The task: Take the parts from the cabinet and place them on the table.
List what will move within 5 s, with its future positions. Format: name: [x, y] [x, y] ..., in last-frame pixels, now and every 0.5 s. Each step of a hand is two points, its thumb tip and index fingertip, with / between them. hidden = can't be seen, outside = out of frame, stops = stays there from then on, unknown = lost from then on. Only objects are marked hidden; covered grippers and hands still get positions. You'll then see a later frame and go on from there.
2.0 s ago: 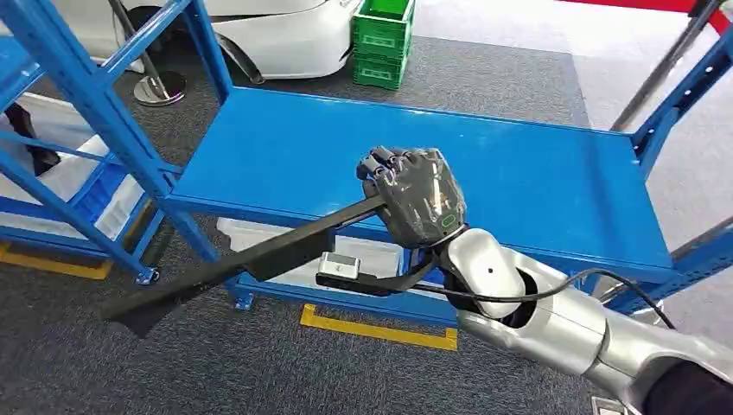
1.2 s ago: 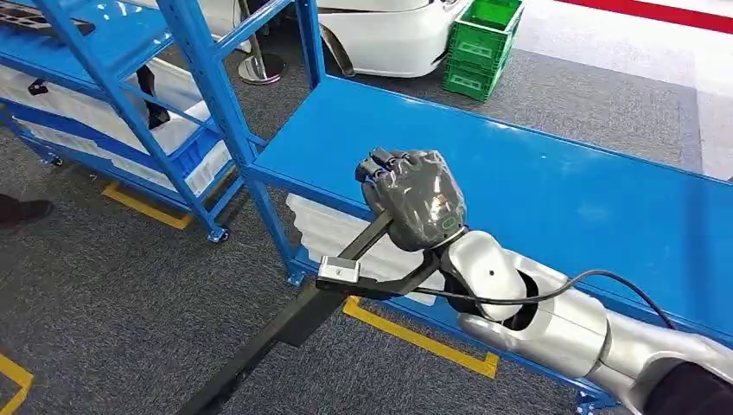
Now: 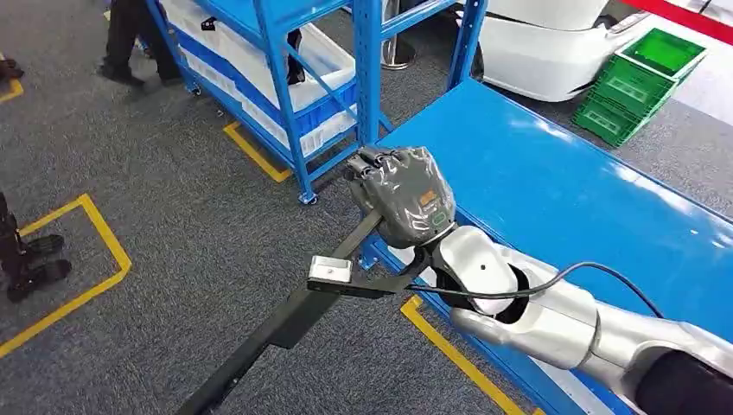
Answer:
right robot hand: [360, 196]/[354, 175] [377, 198]/[371, 178] [357, 197]/[350, 177] [376, 201]/[370, 180] [365, 199]/[358, 179] [365, 199]/[359, 179] [368, 200]/[361, 180] [373, 203]/[367, 182] [372, 203]/[365, 182] [369, 202]/[362, 181] [365, 201]/[359, 179]

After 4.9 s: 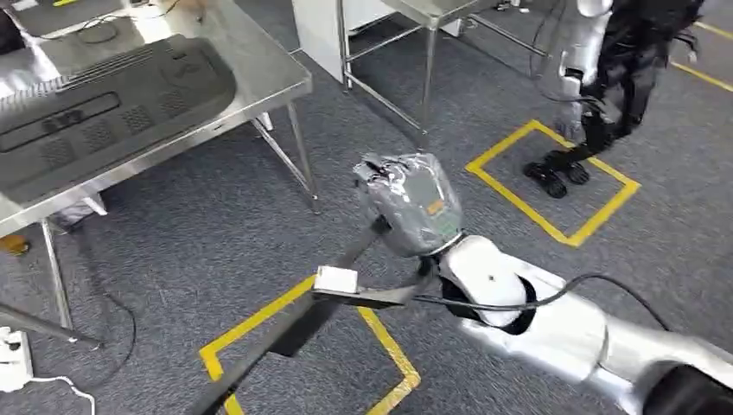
right robot hand: [366, 202]/[360, 180] [361, 198]/[355, 177] [365, 199]/[359, 179] [363, 199]/[356, 178] [372, 201]/[365, 181] [362, 202]/[356, 182] [371, 200]/[365, 179] [376, 199]/[370, 179] [372, 197]/[366, 177] [372, 197]/[366, 176] [381, 198]/[376, 177]

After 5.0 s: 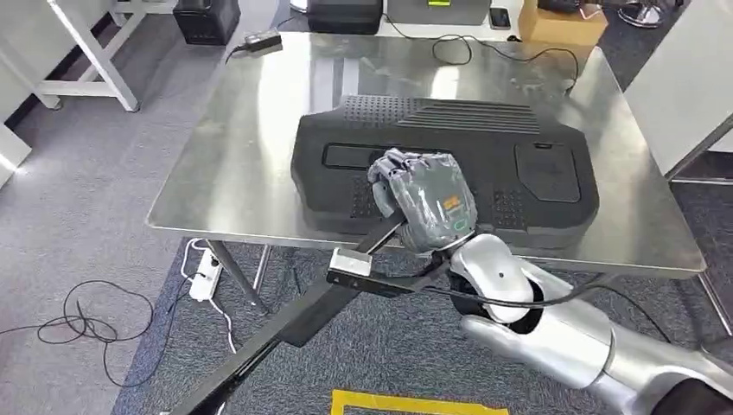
long black plastic bracket: [301, 314] [289, 314] [294, 303] [293, 259] [301, 207] [308, 166] [316, 127] [338, 126] [350, 129] stops
right robot hand: [381, 198]/[376, 177] [369, 197]/[364, 176] [384, 189]/[378, 167] [402, 144]/[396, 120] [422, 98]/[415, 72] [415, 74]/[410, 46] [415, 58]/[415, 33] [432, 67]/[435, 43] [439, 73]/[444, 50] stops

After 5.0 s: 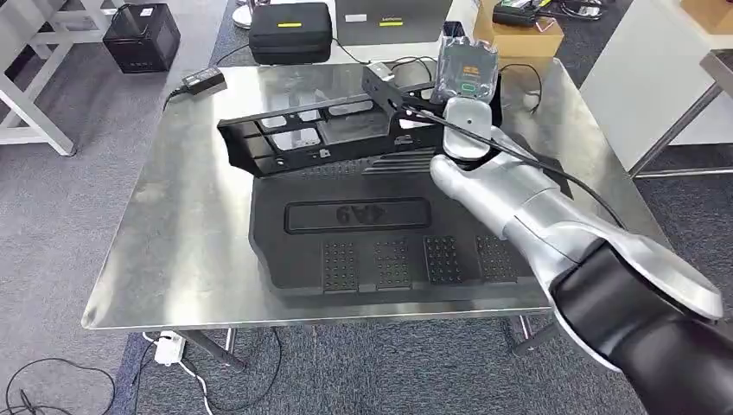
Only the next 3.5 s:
long black plastic bracket: [355, 130] [426, 103] [432, 104] [418, 109] [404, 113] [387, 125] [376, 139] [376, 141]
right robot hand: [440, 75]/[444, 52] [502, 61]/[511, 38] [507, 61]/[518, 37] [505, 62]/[519, 28] [503, 63]/[520, 20] [493, 75]/[508, 36] [481, 94]/[488, 70] [480, 96]/[487, 72]

